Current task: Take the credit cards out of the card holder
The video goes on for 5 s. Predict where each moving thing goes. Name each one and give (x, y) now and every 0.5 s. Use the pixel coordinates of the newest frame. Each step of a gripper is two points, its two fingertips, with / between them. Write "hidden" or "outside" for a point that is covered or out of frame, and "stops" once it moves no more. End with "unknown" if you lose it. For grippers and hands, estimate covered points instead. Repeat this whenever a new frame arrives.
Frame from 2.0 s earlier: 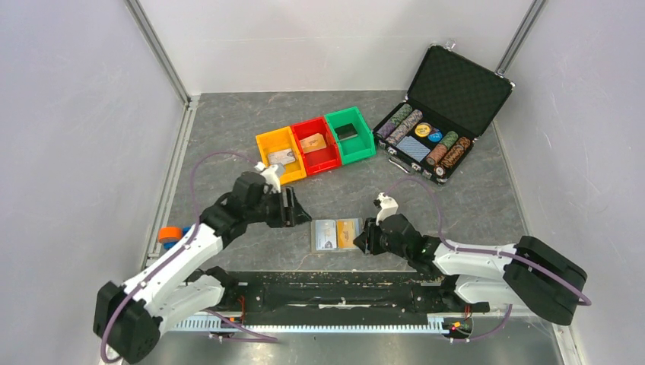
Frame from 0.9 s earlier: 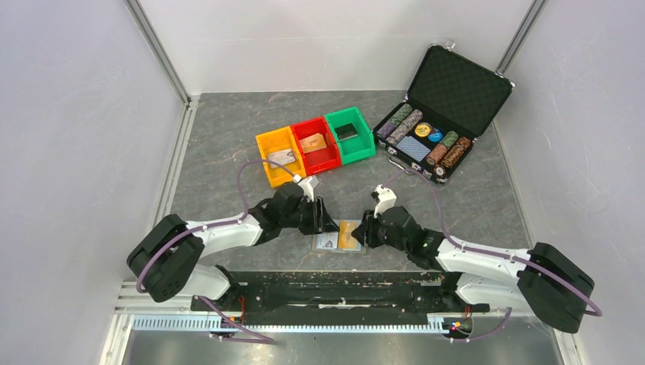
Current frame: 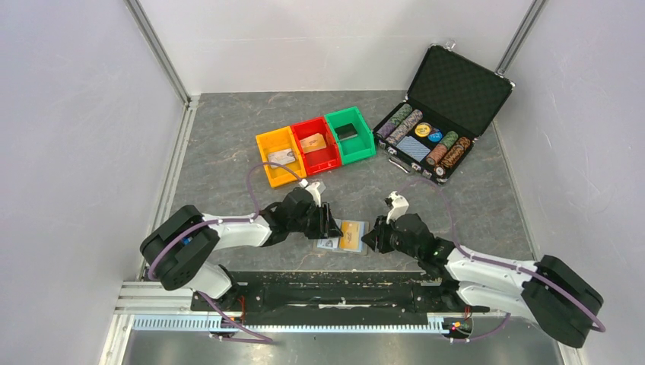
orange credit card: (350, 236) (349, 236) (349, 237) (350, 237) (350, 237) (353, 237) (354, 235) (349, 233) (342, 231) stops
robot's left gripper: (334, 234)/(342, 234) (334, 232)/(342, 232) (336, 232)/(343, 231) (342, 233)/(348, 232) (344, 235)/(350, 235) (348, 236)/(351, 235) (354, 234)/(354, 234) (348, 234)/(348, 234) (338, 233)/(338, 233) (330, 223)/(330, 223) (334, 227)/(334, 227)
robot's right gripper: (362, 238)/(366, 237) (354, 235)/(358, 235) (357, 238)/(359, 237) (358, 237)/(361, 237) (359, 237)/(362, 237) (361, 237)/(363, 237) (362, 238)/(364, 237) (362, 238)/(364, 237) (362, 239)/(365, 238) (351, 238)/(356, 235) (346, 241)/(347, 238)

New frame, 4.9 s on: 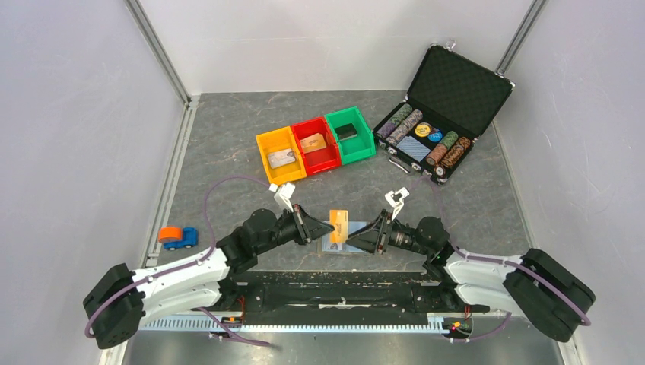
orange credit card: (339, 227) (341, 228) (339, 226) (339, 226) (339, 228) (339, 242) (337, 259) (336, 263) (325, 238) (311, 185) (309, 148)
robot's left gripper: (333, 226)/(333, 226) (337, 226)/(337, 226) (333, 224)/(333, 224) (332, 224)/(332, 224) (334, 225)/(334, 225) (317, 223)/(327, 224) (331, 240)/(337, 244) (336, 252)/(336, 252) (329, 234)/(329, 234) (301, 172)/(301, 172) (302, 144)/(302, 144)
robot's right gripper: (346, 241)/(348, 237) (345, 244)/(347, 240) (345, 243)/(346, 239) (345, 244)/(346, 240) (342, 240)/(342, 239) (345, 257)/(345, 257) (344, 272)/(344, 272) (344, 274)/(344, 274) (344, 271)/(343, 258) (345, 253)/(354, 234) (348, 252)/(358, 234)

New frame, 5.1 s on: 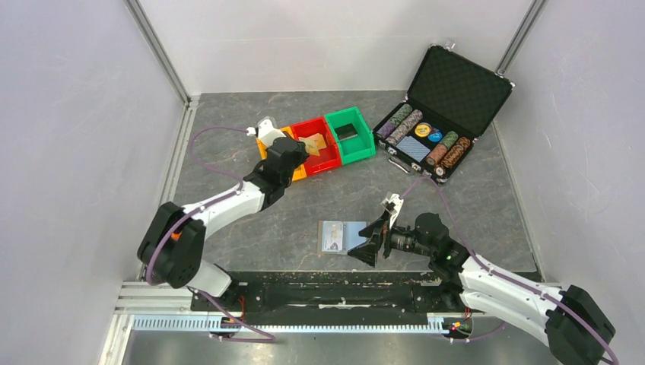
robot's left gripper: (302, 142)/(302, 142) (305, 132)/(305, 132) (306, 134)/(306, 134) (306, 132)/(306, 132) (305, 134)/(307, 133) (303, 132)/(310, 128) (298, 134)/(315, 128) (304, 177)/(320, 175) (316, 230)/(323, 230) (324, 234)/(326, 234) (324, 239)/(325, 239)
robot's right gripper: (348, 252)/(358, 234) (350, 252)/(361, 234) (351, 251)/(364, 234) (351, 248)/(365, 231) (352, 247)/(366, 231) (352, 246)/(367, 230) (352, 246)/(369, 234) (353, 246)/(370, 238) (350, 238)/(355, 236) (344, 240)/(348, 239) (343, 243)/(347, 242)

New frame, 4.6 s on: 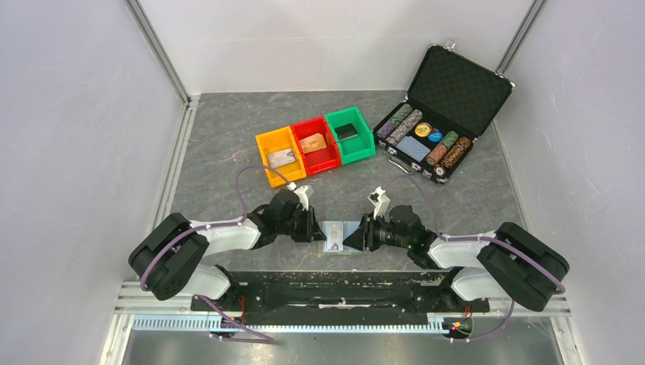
silver-white credit card: (335, 237) (336, 237) (336, 237) (337, 238) (338, 238) (342, 236) (348, 233) (355, 230) (357, 229) (350, 238) (344, 238)
robot's left gripper: (323, 237)/(325, 238) (324, 239)/(326, 239) (324, 239)/(326, 239) (326, 240)/(327, 240) (326, 241)/(327, 241) (326, 240)/(327, 241) (327, 240)/(328, 240) (327, 240)/(331, 240) (326, 233)/(335, 233) (326, 222)/(336, 225) (332, 232)/(340, 236)
robot's right gripper: (343, 242)/(347, 240) (344, 243)/(348, 242) (343, 243)/(346, 242) (343, 243)/(344, 243) (345, 244)/(345, 244) (349, 242)/(349, 242) (355, 239)/(355, 239) (364, 238)/(364, 238) (367, 229)/(367, 229) (359, 241)/(359, 241) (358, 247)/(358, 247)

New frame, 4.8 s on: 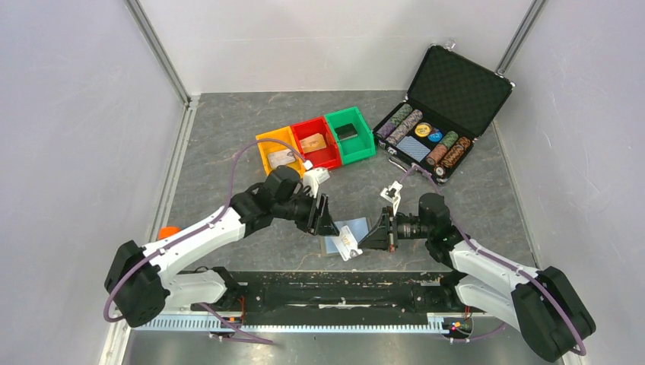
silver-white credit card: (347, 243) (342, 231) (334, 216) (292, 165) (285, 160) (281, 156) stops
robot's left gripper: (330, 228)/(338, 233) (340, 236)/(340, 236) (328, 211)/(328, 211) (281, 155)/(281, 155) (271, 138)/(271, 138) (277, 149)/(277, 149) stops
robot's right gripper: (358, 245)/(358, 245) (358, 248)/(358, 248) (357, 242)/(365, 228) (359, 235)/(369, 220) stops

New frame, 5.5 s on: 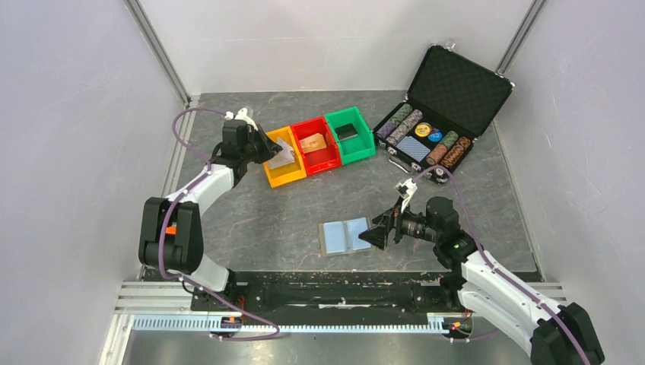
silver-white credit card: (281, 151) (298, 163) (316, 177) (326, 191) (334, 201) (333, 205) (332, 209) (330, 210) (325, 200) (299, 171) (277, 148)
robot's left gripper: (281, 148)/(281, 148) (290, 151)/(290, 151) (305, 175)/(305, 175) (322, 194)/(322, 194) (324, 196)/(324, 196) (325, 196)/(325, 196) (326, 196)/(327, 197) (326, 201)/(327, 201) (324, 198)/(324, 198) (278, 149)/(278, 149) (267, 142)/(267, 142)
robot's right gripper: (359, 235)/(372, 221) (358, 231)/(371, 219) (354, 216)/(363, 204) (351, 212)/(357, 200) (348, 207)/(351, 200) (345, 206)/(345, 206) (345, 211)/(345, 211) (344, 215)/(344, 215) (343, 216)/(345, 212) (346, 213)/(353, 201) (348, 215)/(357, 203)

